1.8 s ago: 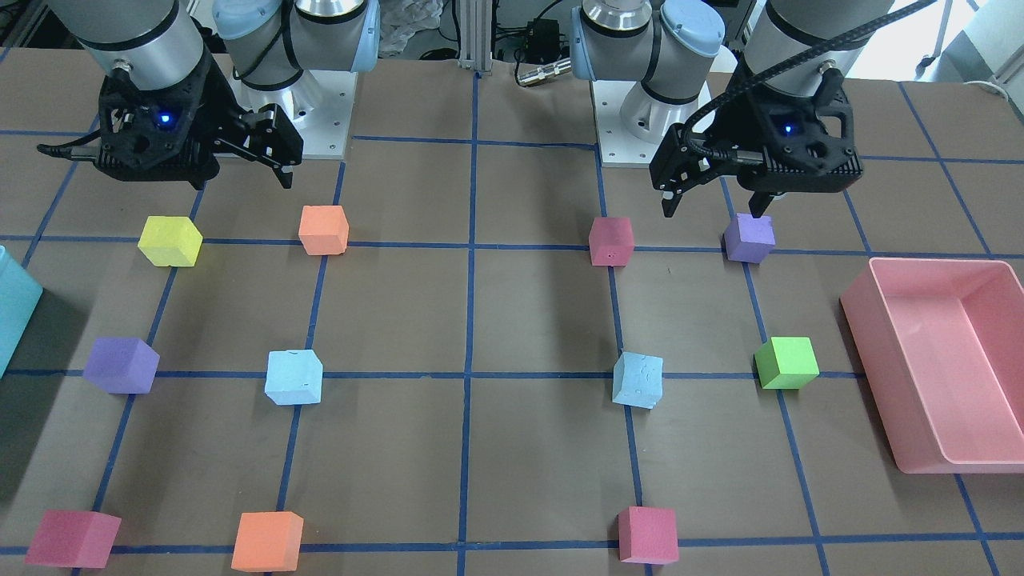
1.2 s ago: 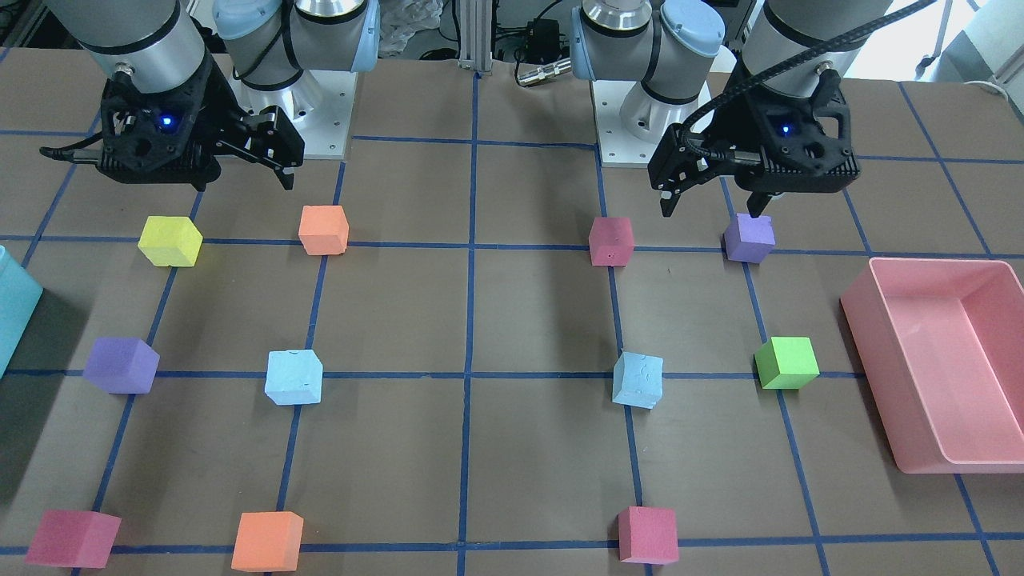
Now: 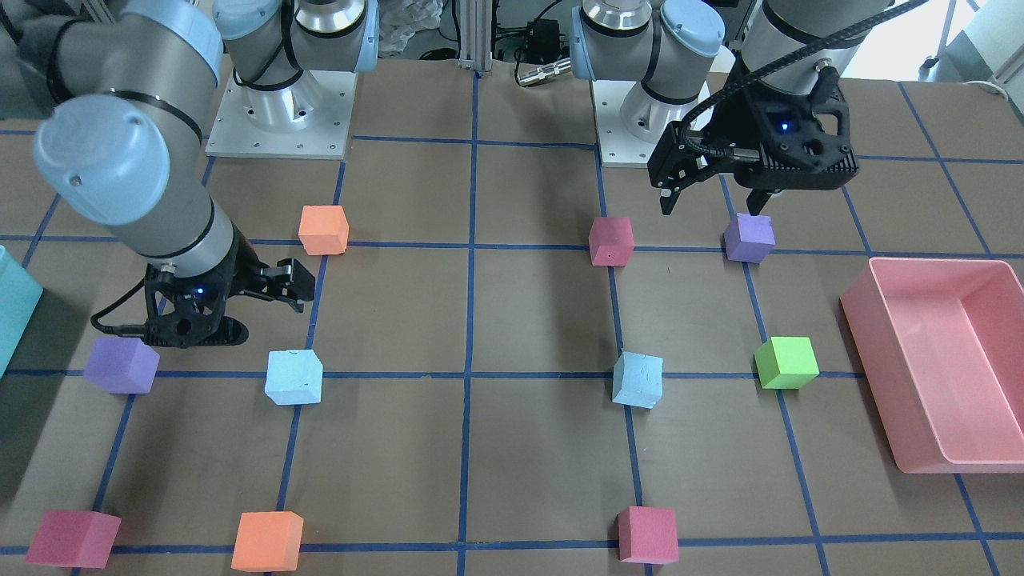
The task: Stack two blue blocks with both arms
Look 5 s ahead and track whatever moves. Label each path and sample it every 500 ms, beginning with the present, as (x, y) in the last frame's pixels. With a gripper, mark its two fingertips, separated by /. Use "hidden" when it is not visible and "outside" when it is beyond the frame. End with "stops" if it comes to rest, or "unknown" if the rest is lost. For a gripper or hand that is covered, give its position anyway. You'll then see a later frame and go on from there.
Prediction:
light blue block: (294, 378) (294, 378) (294, 378) (293, 378) (292, 379) (310, 366) (369, 325) (427, 283) (457, 266) (464, 268) (470, 269)
robot's left gripper: (747, 211)/(667, 210) (746, 211)/(666, 210) (736, 241)/(659, 240) (700, 318)/(633, 314) (677, 358)/(616, 352) (670, 383)/(612, 376) (668, 392)/(612, 385) (655, 393)/(620, 389) stops
robot's right gripper: (299, 304)/(226, 306) (305, 356)/(236, 361) (313, 362)/(249, 367) (319, 372)/(256, 377) (320, 373)/(261, 377) (309, 377)/(272, 379) (370, 329)/(331, 327) (454, 274)/(418, 271) (473, 258)/(440, 258) (482, 266)/(450, 266) (489, 269)/(457, 270)

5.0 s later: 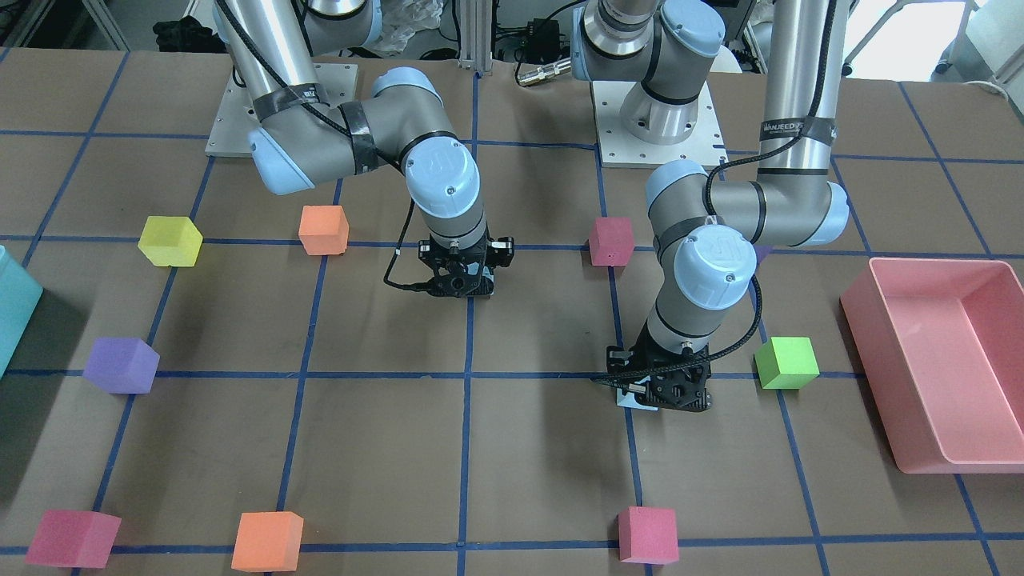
light blue block: (638, 382) (640, 384) (636, 379) (619, 360) (602, 342) (559, 310) (512, 277) (470, 248) stops
robot's left gripper: (656, 396)/(625, 392) (658, 398)/(626, 394) (660, 397)/(628, 394) (654, 392)/(622, 389) (626, 358)/(594, 356) (544, 315)/(511, 313) (498, 274)/(467, 273) (487, 264)/(456, 263) (485, 261)/(454, 260) (499, 261)/(446, 259) (524, 265)/(461, 261)
robot's right gripper: (489, 269)/(457, 270) (488, 269)/(456, 268) (493, 266)/(446, 264) (477, 262)/(422, 259) (416, 262)/(352, 260) (341, 251)/(271, 250) (253, 241)/(172, 230) (253, 210)/(170, 200) (282, 187)/(204, 182) (284, 180)/(207, 176) (285, 178)/(207, 176)

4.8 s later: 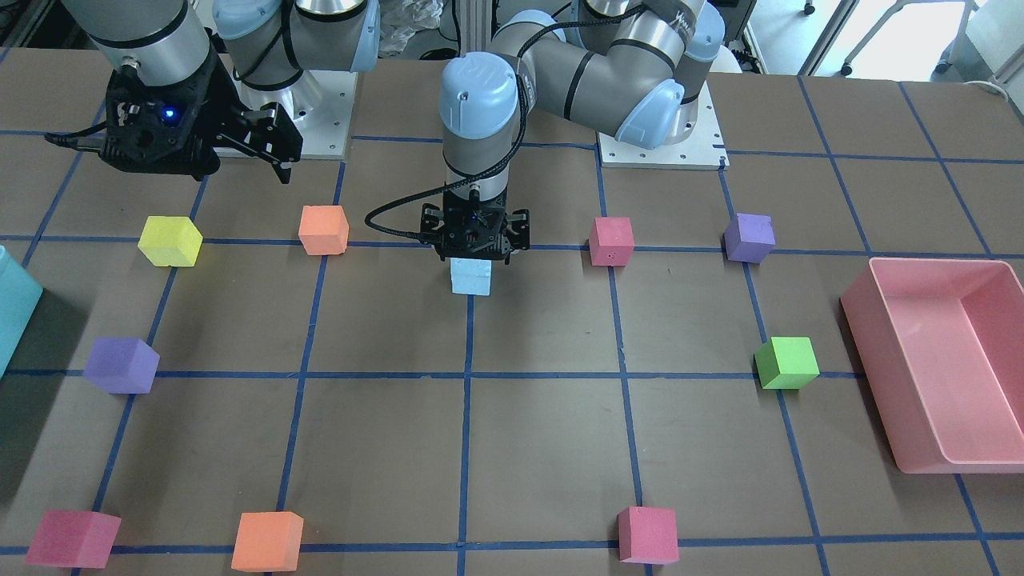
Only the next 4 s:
robot's left gripper: (505, 262)/(446, 259) (611, 262)/(540, 257) (738, 216)/(659, 210) (758, 213)/(679, 208) (764, 209)/(685, 204) (762, 207)/(684, 202) stops

